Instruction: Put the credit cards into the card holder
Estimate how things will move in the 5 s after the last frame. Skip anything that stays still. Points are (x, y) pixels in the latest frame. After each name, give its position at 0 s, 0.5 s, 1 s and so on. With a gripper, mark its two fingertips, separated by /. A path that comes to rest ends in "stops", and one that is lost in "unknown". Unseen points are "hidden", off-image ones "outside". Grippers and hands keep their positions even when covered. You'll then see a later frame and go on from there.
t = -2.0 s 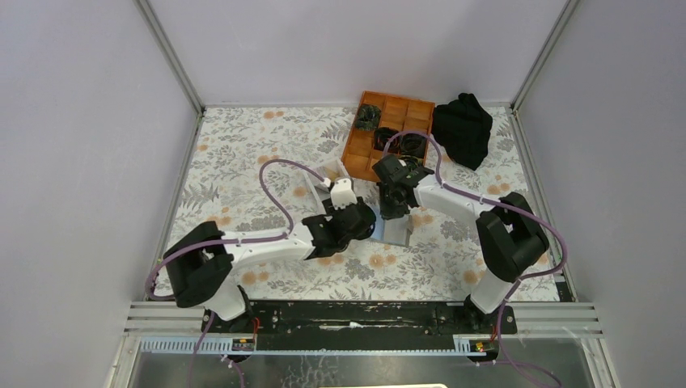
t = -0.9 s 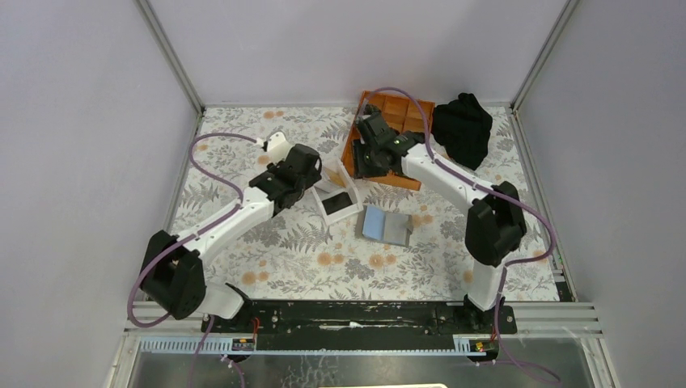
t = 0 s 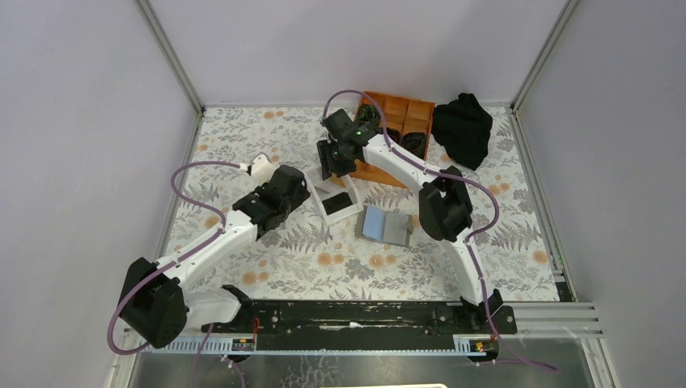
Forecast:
robot's left gripper: (290, 198)/(303, 188) (294, 200)/(305, 191) (297, 204)/(305, 198) (302, 201)/(310, 195) stops

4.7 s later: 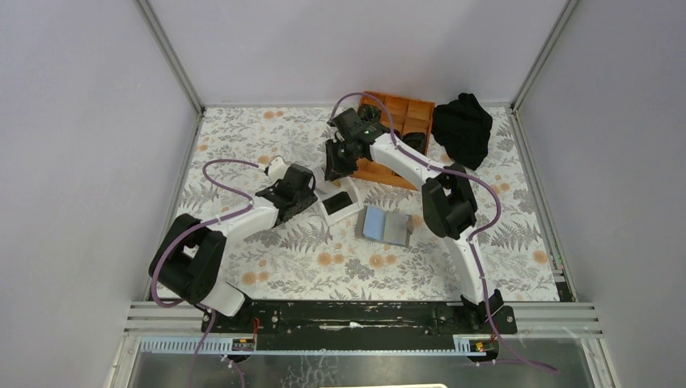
gold credit card with black stripe: (337, 178) (337, 178) (336, 177) (336, 174) (346, 170) (352, 196) (346, 219) (343, 230) stops
robot's left gripper: (304, 201)/(312, 195) (304, 201)/(312, 195) (305, 201)/(313, 195) (302, 199)/(311, 193) (294, 194)/(305, 186) (306, 192)/(321, 187) (334, 202)/(344, 204) (339, 214)/(344, 216) (342, 217)/(344, 218) stops
robot's right gripper: (326, 179)/(331, 179) (327, 177)/(330, 177) (339, 176)/(340, 175) (343, 173)/(343, 173) (353, 168)/(353, 168) (359, 195)/(359, 195) (354, 221)/(354, 221) (352, 226)/(352, 226) (357, 224)/(357, 224) stops

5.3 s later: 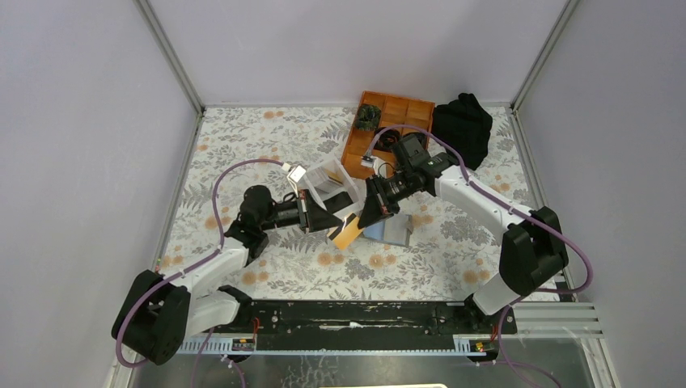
gold credit card with black stripe: (346, 233) (346, 234) (346, 235) (349, 229) (357, 221) (370, 222) (378, 223) stops
robot's left gripper: (345, 222)/(345, 222) (345, 224)/(345, 224) (346, 226)/(346, 226) (346, 223)/(346, 223) (350, 211)/(350, 211) (370, 214)/(370, 214) (376, 214)/(376, 214) (377, 213)/(377, 213) (382, 212)/(382, 212) (377, 213)/(377, 213) (377, 216)/(377, 216)
robot's right gripper: (358, 226)/(358, 226) (357, 227)/(357, 227) (355, 224)/(355, 224) (353, 218)/(357, 218) (360, 201)/(370, 200) (394, 206)/(394, 206) (399, 213)/(399, 213) (398, 220)/(398, 220) (399, 222)/(399, 222) stops

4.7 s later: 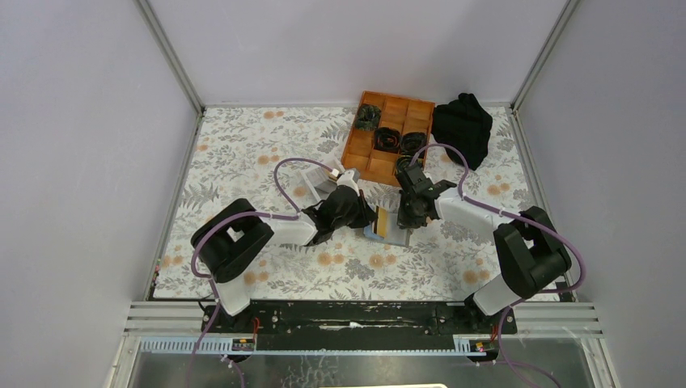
gold credit card with black stripe: (381, 222) (382, 225) (383, 226) (384, 228) (384, 228) (386, 227) (389, 226) stops
robot's left gripper: (376, 214)/(376, 214) (378, 217)/(378, 217) (378, 218)/(378, 218) (378, 221)/(378, 221) (379, 220)/(379, 220) (380, 220)/(380, 220) (384, 219)/(384, 219) (387, 221)/(387, 221) stops
robot's right gripper: (402, 226)/(402, 226) (403, 228)/(403, 228) (403, 229)/(403, 229) (403, 229)/(403, 229) (403, 229)/(403, 229) (403, 229)/(403, 229) (403, 229)/(403, 229) (403, 229)/(403, 229) (408, 225)/(413, 226) stops

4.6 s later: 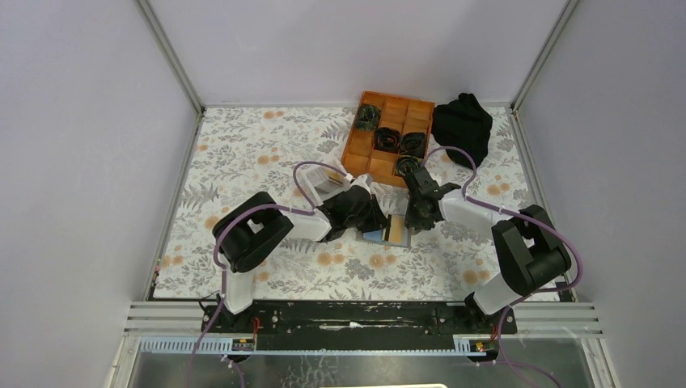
robot's left gripper: (387, 223)/(389, 223) (387, 224)/(392, 223) (382, 226)/(389, 225) (375, 226)/(386, 225) (363, 224)/(373, 223) (362, 226)/(366, 226) (374, 228)/(376, 229) (369, 229)/(371, 229) (374, 233)/(375, 233) stops

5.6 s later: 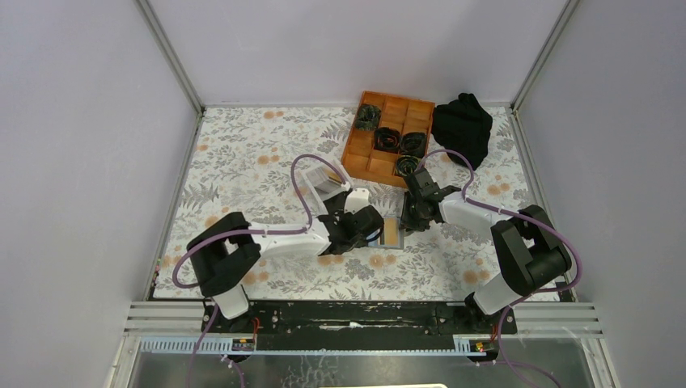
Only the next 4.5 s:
robot's right gripper: (401, 227)/(406, 228) (401, 228)/(410, 230) (397, 222)/(410, 224) (399, 243)/(414, 247) (391, 238)/(405, 243) (389, 235)/(401, 240) (389, 241)/(400, 247) (390, 242)/(399, 249) (391, 238)/(400, 245) (388, 230)/(396, 236)

